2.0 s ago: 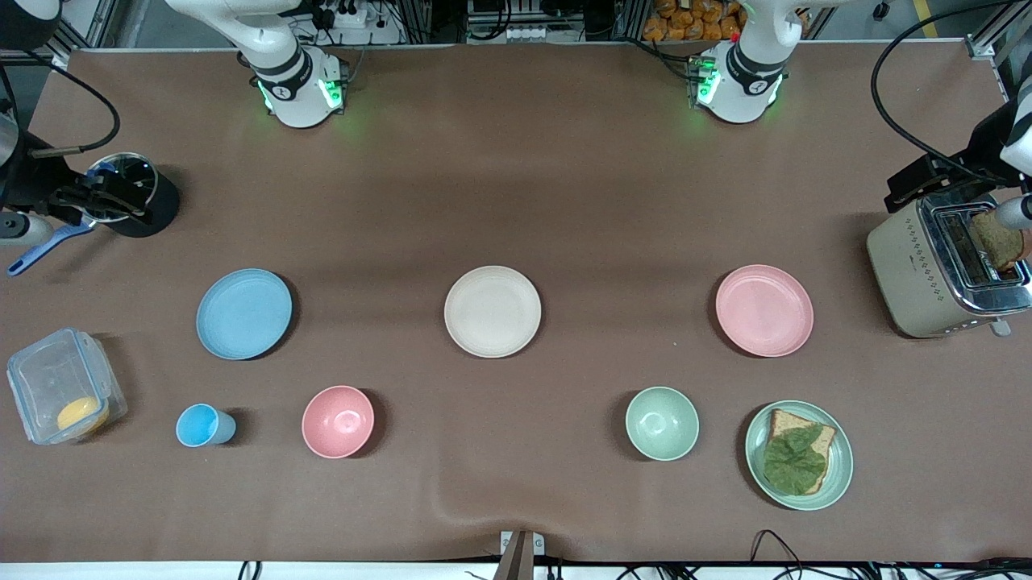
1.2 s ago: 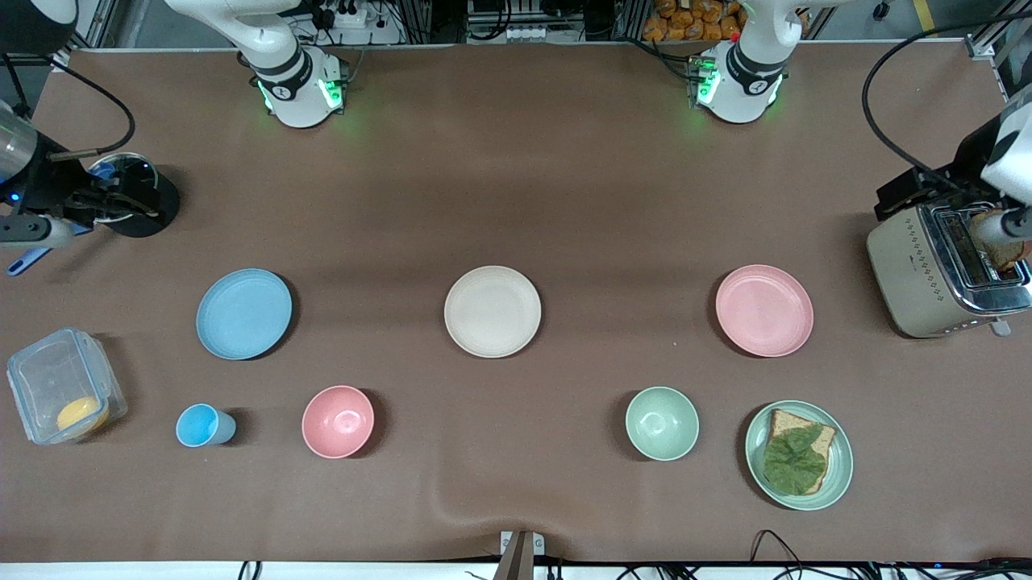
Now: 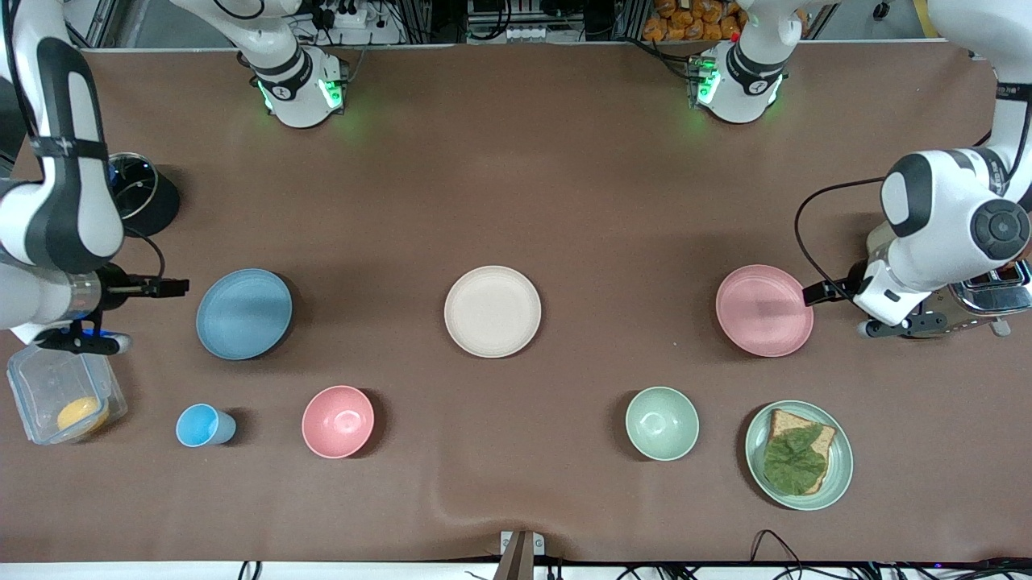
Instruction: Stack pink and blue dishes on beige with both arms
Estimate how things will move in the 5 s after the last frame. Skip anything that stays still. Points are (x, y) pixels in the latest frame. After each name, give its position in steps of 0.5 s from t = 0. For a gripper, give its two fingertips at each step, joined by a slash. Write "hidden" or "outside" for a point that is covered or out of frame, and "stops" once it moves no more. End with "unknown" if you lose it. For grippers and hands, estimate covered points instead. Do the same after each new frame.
pink plate: (764, 309) (764, 309) (764, 309) (764, 309) (763, 311) (715, 314) (638, 304) (561, 285) (518, 283) (502, 293) (492, 303)
blue plate: (243, 313) (243, 313) (243, 313) (243, 313) (248, 314) (244, 313) (238, 310) (222, 300) (233, 298) (265, 300) (299, 302)
robot's left gripper: (807, 302)/(852, 295) (804, 304)/(846, 299) (793, 305)/(827, 300) (797, 305)/(814, 303) (803, 306)/(806, 306) (778, 312)/(780, 312) (681, 290)/(683, 290) (598, 263)/(600, 262) (548, 264)/(550, 263) (534, 275)/(536, 274) (533, 283)/(535, 283)
robot's right gripper: (137, 279)/(184, 284) (171, 310)/(214, 312) (183, 308)/(221, 312) (198, 309)/(224, 312) (208, 310)/(211, 310) (198, 307)/(200, 307) (191, 304)/(193, 304) (174, 292)/(177, 292) (163, 290)/(165, 289) (201, 295)/(204, 295) (248, 297)/(250, 297)

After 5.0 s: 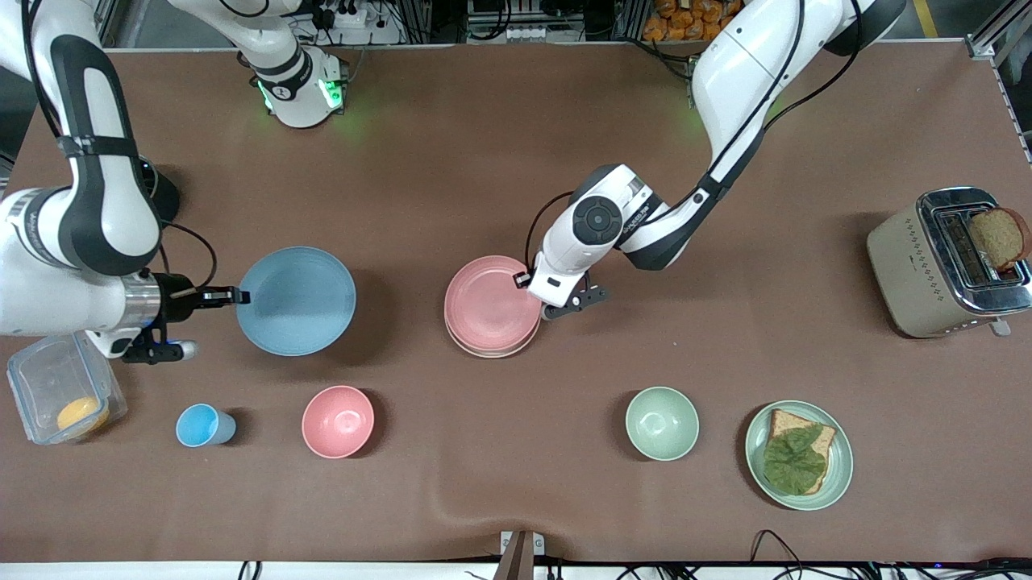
blue plate: (295, 301) (341, 304) (345, 309) (405, 306) (472, 298) (484, 301) (493, 304) stops
robot's left gripper: (532, 283)/(534, 282) (532, 289)/(534, 288) (517, 302)/(534, 295) (562, 318)/(609, 306) (685, 318)/(741, 315) (776, 292)/(839, 295) (803, 264)/(870, 265) (834, 223)/(904, 221) (861, 209)/(932, 204) (861, 202)/(933, 198) (867, 195)/(934, 190)
robot's right gripper: (245, 297)/(247, 297) (290, 296)/(292, 296) (297, 298)/(299, 298) (358, 290)/(361, 290) (428, 279)/(431, 279) (453, 282)/(455, 283) (452, 284)/(454, 284) (428, 285)/(450, 294) (325, 286)/(364, 298) (158, 264)/(207, 261) (79, 227)/(142, 220)

